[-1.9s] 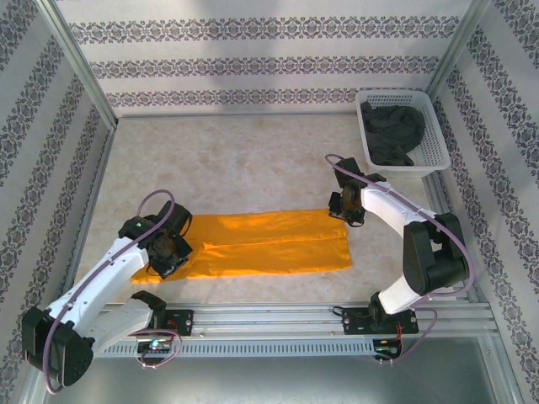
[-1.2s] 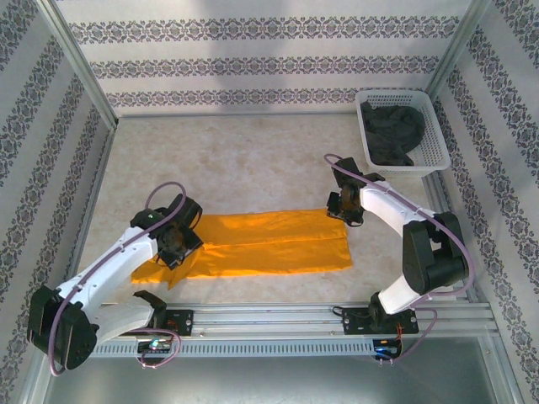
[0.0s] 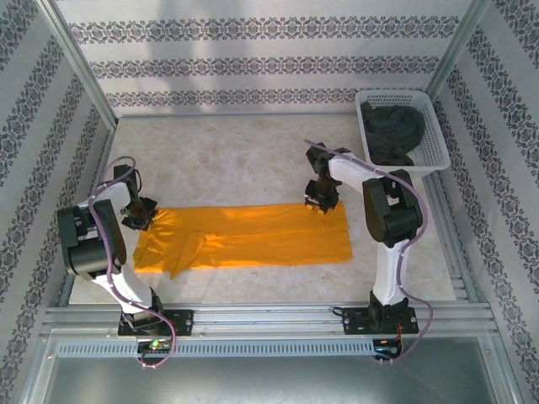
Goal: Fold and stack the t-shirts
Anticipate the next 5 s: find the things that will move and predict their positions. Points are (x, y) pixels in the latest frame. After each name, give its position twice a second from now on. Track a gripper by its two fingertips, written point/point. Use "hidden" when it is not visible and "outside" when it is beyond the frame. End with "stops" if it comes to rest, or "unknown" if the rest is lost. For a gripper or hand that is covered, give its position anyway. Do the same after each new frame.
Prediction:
orange t-shirt: (241, 237) (239, 212) stops
robot's left gripper: (150, 224)/(154, 218) (144, 200)/(151, 189) (182, 203)/(192, 194) (195, 211)/(203, 206) (210, 217)/(210, 216) (226, 229)/(234, 222) (219, 216)/(227, 209) (166, 225)/(175, 214) (163, 230)/(171, 221) (168, 227)/(174, 219) (163, 233)/(171, 226)
robot's right gripper: (310, 207)/(316, 210) (307, 171)/(314, 175) (262, 177)/(272, 182) (263, 180)/(273, 186) (265, 182)/(275, 187) (267, 186)/(277, 192) (268, 189)/(277, 195) (259, 192)/(268, 197) (249, 190)/(257, 195) stops

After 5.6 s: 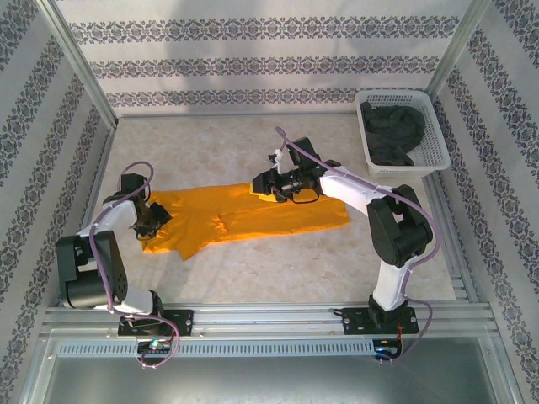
orange t-shirt: (239, 213) (239, 213) (239, 213) (239, 213) (240, 212) (240, 212) (240, 211) (246, 208) (257, 203) (268, 198) (271, 197)
robot's left gripper: (161, 226)/(168, 219) (163, 223)/(168, 218) (166, 225)/(166, 225) (161, 209)/(161, 208) (159, 198)/(159, 198) (147, 202)/(157, 192) (195, 237)/(200, 230) (197, 202)/(201, 196) (244, 149)/(248, 142) (236, 157)/(246, 146) (234, 269)/(248, 260)
robot's right gripper: (249, 192)/(257, 196) (249, 192)/(257, 197) (249, 192)/(257, 197) (250, 181)/(257, 187) (251, 183)/(259, 189) (274, 184)/(280, 188) (312, 183)/(313, 183) (320, 212)/(322, 212) (283, 255)/(287, 256) (293, 234)/(306, 241) (300, 270)/(313, 275)

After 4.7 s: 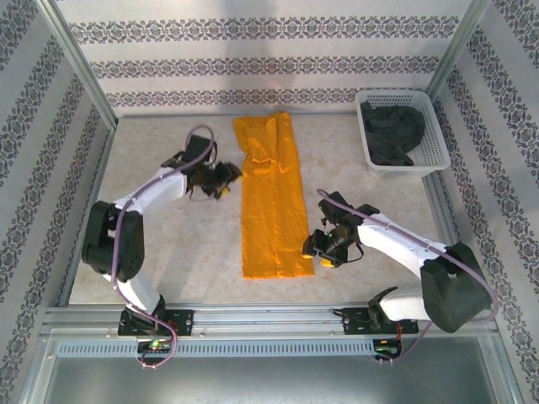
orange t-shirt: (272, 196) (271, 197) (269, 198) (267, 192) (264, 180) (264, 171) (264, 170) (264, 170) (265, 174) (268, 178) (270, 183)
robot's left gripper: (232, 189)/(242, 178) (244, 273)/(256, 265) (260, 269)/(260, 269) (251, 282)/(251, 282) (248, 217)/(248, 216) (245, 172)/(245, 172) (230, 196)/(237, 184) (238, 223)/(243, 213) (245, 210)/(245, 210) (250, 248)/(250, 248) (243, 197)/(243, 197)
robot's right gripper: (303, 255)/(318, 262) (302, 271)/(312, 275) (301, 267)/(301, 268) (297, 274)/(298, 274) (294, 217)/(294, 218) (287, 172)/(287, 172) (289, 172)/(301, 181) (288, 208)/(298, 218) (289, 206)/(290, 206) (296, 243)/(296, 243) (296, 198)/(296, 198)

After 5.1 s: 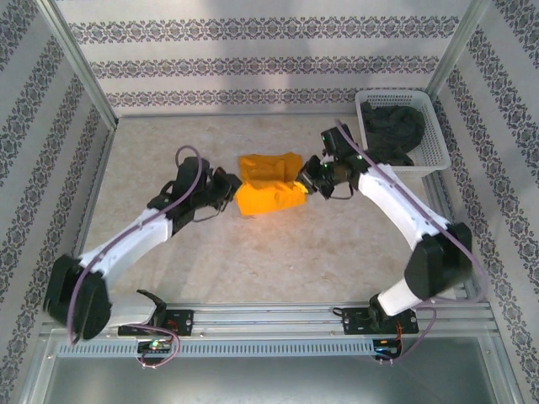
orange t-shirt: (270, 183) (271, 181) (272, 179) (271, 177) (199, 155) (174, 148) (165, 146) (157, 145) stops
robot's left gripper: (244, 183)/(244, 183) (241, 161)/(246, 149) (272, 213)/(279, 196) (289, 197)/(289, 193) (217, 168)/(217, 167) (163, 153)/(163, 152) (155, 169)/(164, 147) (159, 187)/(182, 166) (145, 213)/(177, 208) (149, 198)/(178, 194) (155, 184)/(184, 182)
robot's right gripper: (295, 183)/(295, 184) (289, 136)/(298, 147) (303, 168)/(312, 182) (309, 177)/(315, 191) (307, 174)/(313, 188) (298, 162)/(304, 175) (291, 147)/(298, 162) (323, 145)/(343, 161) (348, 198)/(379, 201) (352, 182)/(381, 184) (350, 180)/(378, 182)

